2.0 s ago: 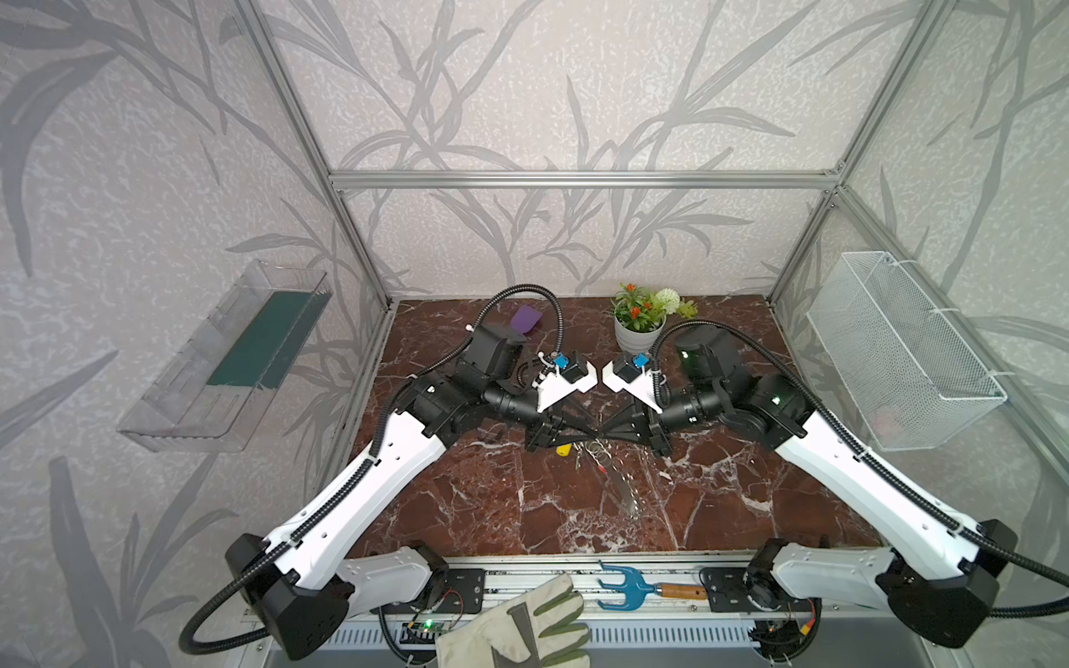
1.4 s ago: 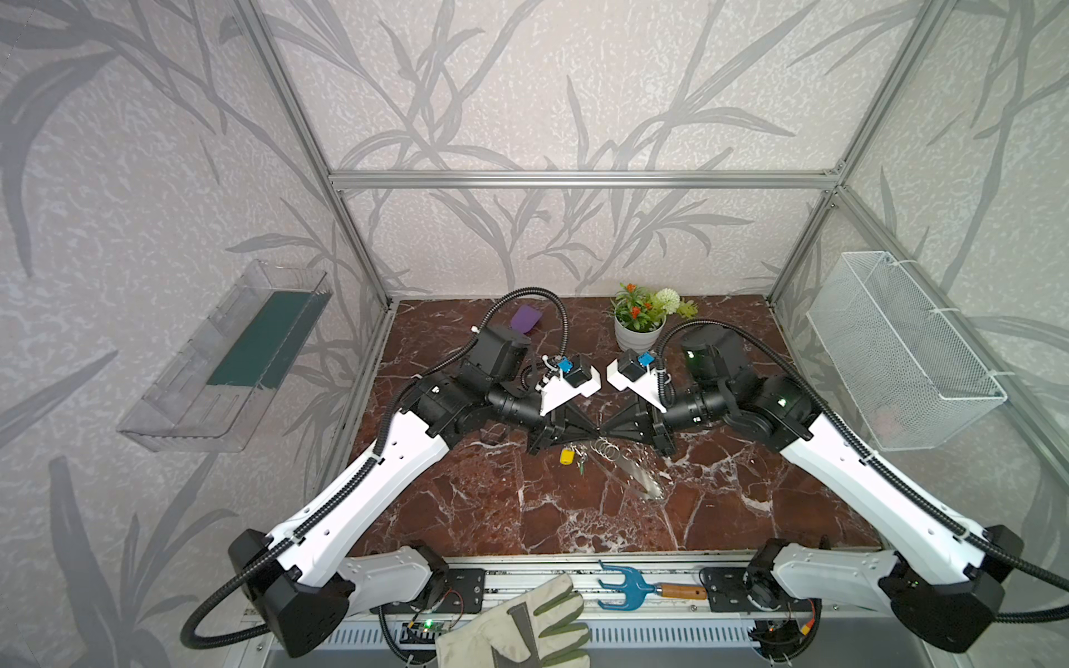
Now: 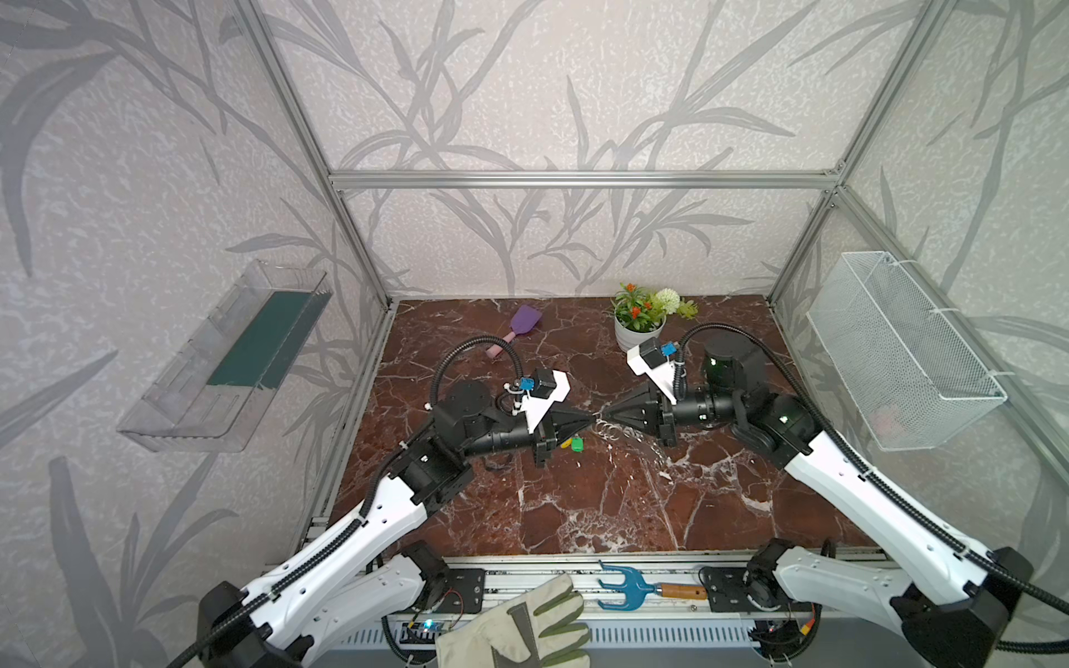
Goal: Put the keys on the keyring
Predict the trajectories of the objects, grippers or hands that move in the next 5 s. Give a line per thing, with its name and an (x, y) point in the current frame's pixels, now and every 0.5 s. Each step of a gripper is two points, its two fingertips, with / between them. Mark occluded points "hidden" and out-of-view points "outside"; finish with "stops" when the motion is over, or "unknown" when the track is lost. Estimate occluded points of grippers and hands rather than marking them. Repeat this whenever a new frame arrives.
metal keyring plate with tagged keys: (601, 441) (606, 435) (611, 430) (595, 424) (610, 431) (625, 438) (626, 443) (626, 441) (620, 444) (620, 486) (620, 528)
robot's left gripper: (595, 419)/(595, 419) (589, 408)/(589, 409) (588, 403)/(588, 403) (601, 392)/(601, 392) (601, 392)/(601, 392) (602, 397)/(603, 397) (606, 401)/(606, 401) (607, 401)/(607, 401) (607, 400)/(607, 400) (604, 393)/(604, 393) (586, 387)/(601, 401)
robot's right gripper: (605, 415)/(605, 414) (605, 418)/(605, 416) (604, 416)/(604, 415) (600, 418)/(600, 417) (600, 417)/(601, 410) (630, 393)/(634, 380) (627, 401)/(625, 389) (622, 404)/(620, 396) (619, 408)/(618, 401) (612, 419)/(612, 413) (637, 399)/(652, 395)

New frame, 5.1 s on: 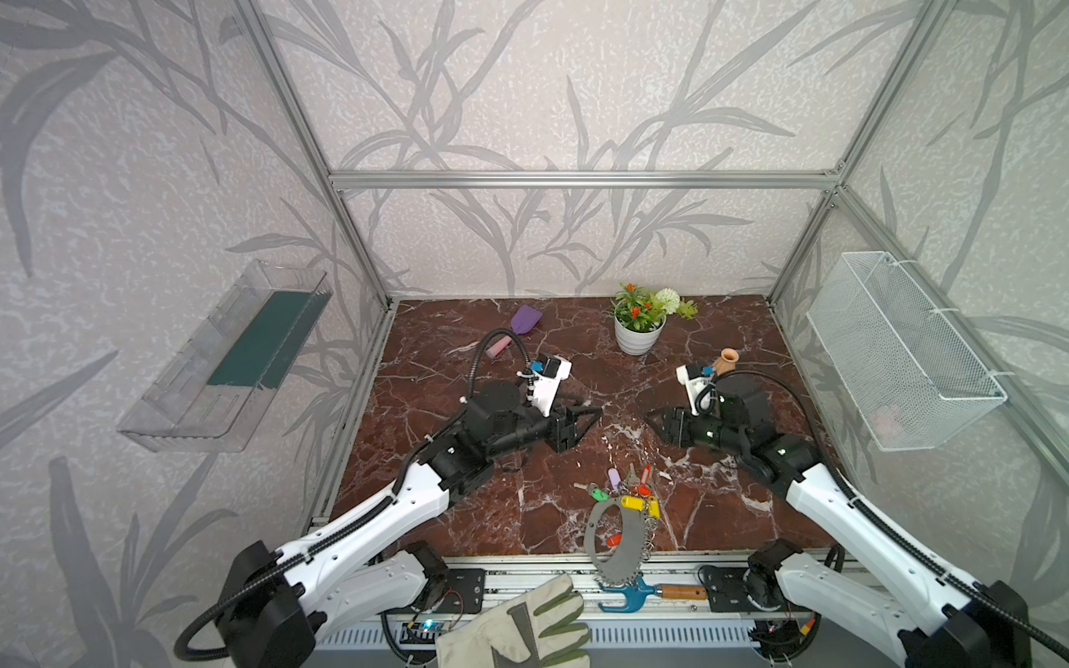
metal keyring plate with tagged keys: (620, 536) (620, 536) (620, 536) (631, 533) (621, 483) (596, 473) (584, 470) stops
robot's left gripper: (584, 400)/(601, 412) (580, 503)/(598, 506) (588, 532)/(600, 532) (612, 516)/(612, 516) (602, 471)/(602, 471) (575, 458)/(577, 457) (530, 435)/(542, 430) (587, 434)/(597, 451) (606, 457)/(607, 470) (613, 469)/(613, 481) (612, 473)/(613, 485)
robot's right gripper: (645, 417)/(661, 416) (653, 471)/(671, 476) (652, 468)/(669, 474) (652, 464)/(670, 469) (655, 446)/(674, 451) (650, 442)/(670, 448) (642, 438)/(663, 441) (665, 418)/(693, 427) (685, 424)/(710, 441) stops

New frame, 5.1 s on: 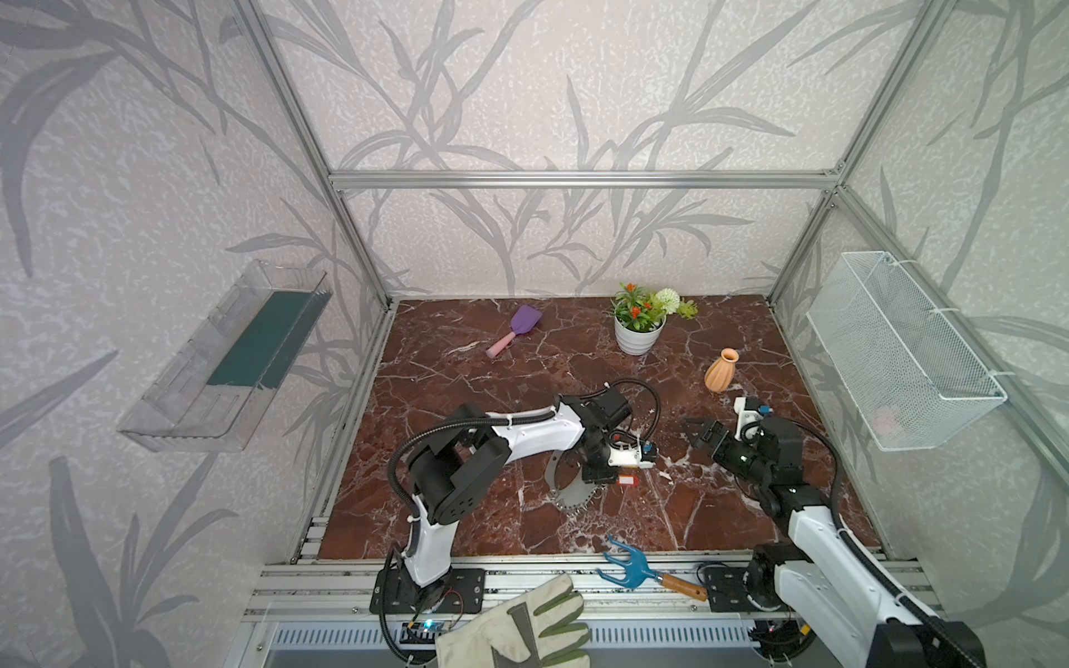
robot's left gripper: (612, 474)/(612, 484) (616, 472)/(616, 472) (585, 420)/(596, 440) (548, 399)/(569, 423) (546, 404)/(567, 428) (546, 404)/(567, 428) (558, 403)/(574, 423) (580, 421)/(590, 433) (598, 442)/(605, 454) (612, 446)/(615, 461) (615, 451)/(617, 464)
robot's right gripper: (684, 422)/(708, 438) (684, 422)/(708, 438) (630, 445)/(654, 441) (616, 474)/(629, 467) (617, 479)/(623, 475) (617, 478)/(618, 477) (616, 471)/(617, 470) (616, 467)/(616, 467) (620, 458)/(621, 458) stops

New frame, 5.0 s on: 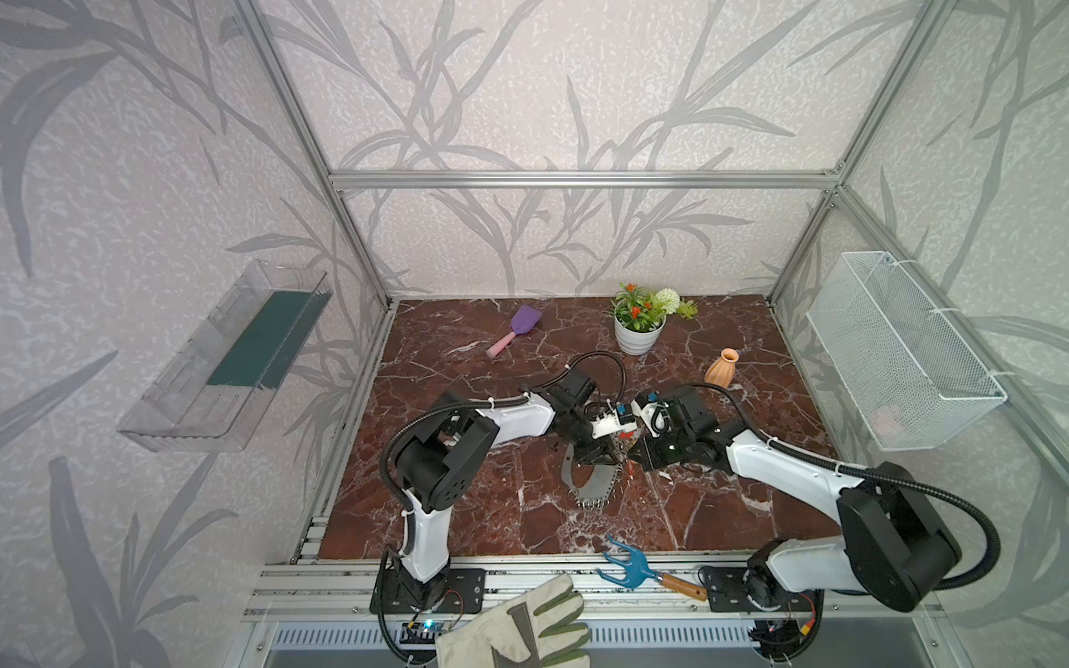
metal keyring plate with tagged keys: (593, 469) (596, 468) (596, 469) (598, 472) (598, 473) (599, 473) (597, 466) (593, 449) (599, 436) stops
robot's left gripper: (614, 451)/(617, 464) (624, 447)/(627, 462) (623, 451)/(625, 464) (623, 456)/(624, 462) (623, 458)/(624, 463) (624, 459)/(624, 459) (620, 448)/(620, 448) (602, 429)/(602, 429) (592, 409)/(592, 409) stops
robot's right gripper: (628, 456)/(629, 456) (628, 452)/(628, 452) (634, 451)/(635, 451) (637, 448)/(637, 448) (635, 445)/(636, 445) (636, 448)/(636, 448) (636, 439)/(637, 439) (627, 418)/(631, 414) (600, 406)/(606, 396) (589, 409)/(593, 403) (589, 405)/(594, 397)

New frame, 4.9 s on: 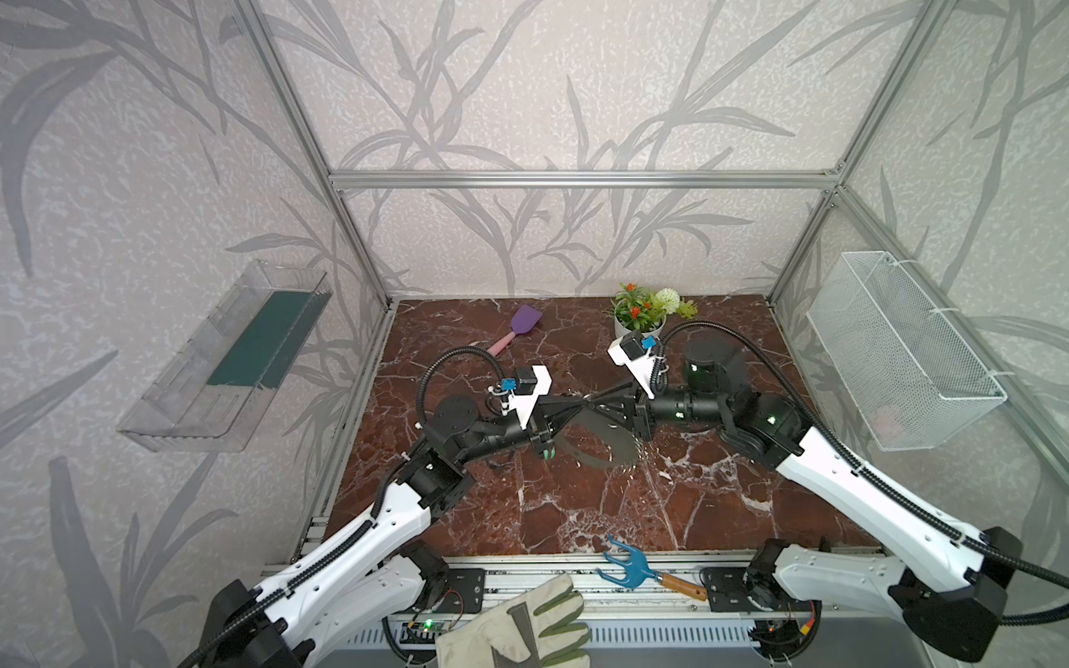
metal keyring plate with tagged keys: (596, 438) (598, 446) (603, 428) (596, 417) (593, 417) (595, 415) (595, 414) (595, 414) (598, 412) (602, 423) (604, 430)
robot's left gripper: (587, 403)/(587, 403) (588, 409)/(588, 409) (592, 397)/(592, 397) (593, 387)/(593, 387) (593, 384)/(593, 384) (591, 382)/(591, 382) (590, 380)/(590, 380) (590, 379)/(590, 379) (589, 379)/(589, 379) (591, 391)/(591, 391) (591, 399)/(591, 399)
robot's right gripper: (589, 406)/(592, 400) (638, 376)/(649, 369) (612, 417)/(621, 408) (601, 418)/(609, 407) (596, 409)/(601, 402) (597, 409)/(598, 408) (597, 416)/(601, 410) (591, 411)/(593, 407) (595, 410)/(595, 409) (613, 418)/(614, 417) (618, 411)/(619, 410)

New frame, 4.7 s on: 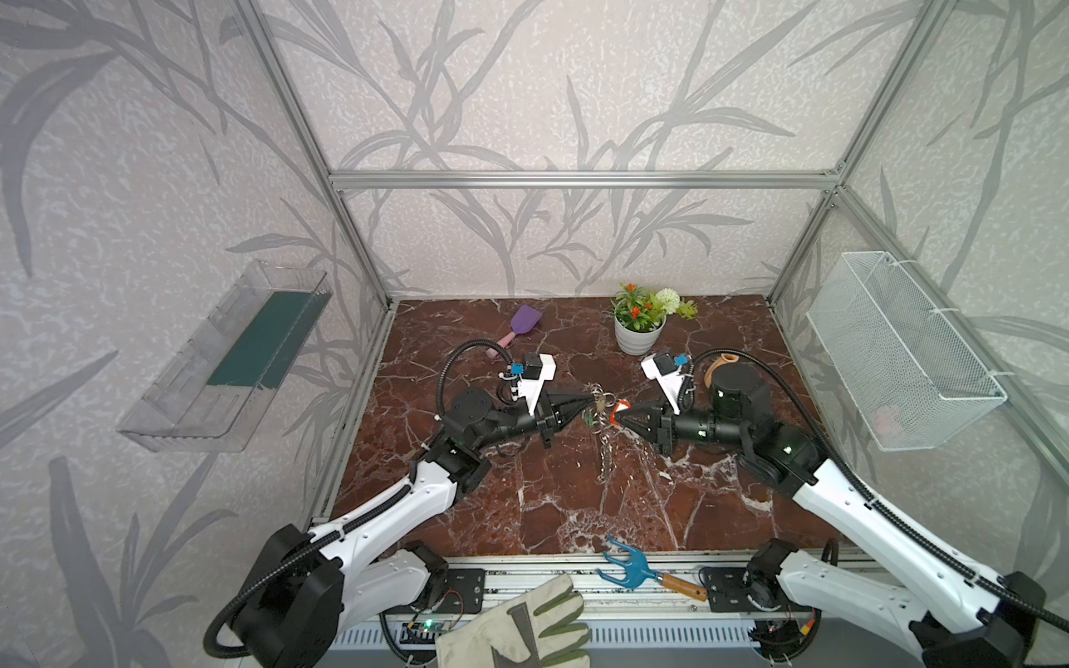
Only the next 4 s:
robot's left gripper: (590, 395)/(590, 395) (588, 393)/(591, 398) (567, 381)/(576, 393) (539, 380)/(559, 400) (535, 379)/(557, 398) (466, 361)/(512, 358) (406, 400)/(443, 388) stops
robot's right gripper: (617, 414)/(617, 414) (618, 403)/(618, 403) (611, 398)/(611, 397) (569, 409)/(569, 409) (602, 418)/(605, 418) (633, 394)/(668, 389) (717, 403)/(762, 410) (697, 392)/(738, 393) (690, 390)/(730, 387)

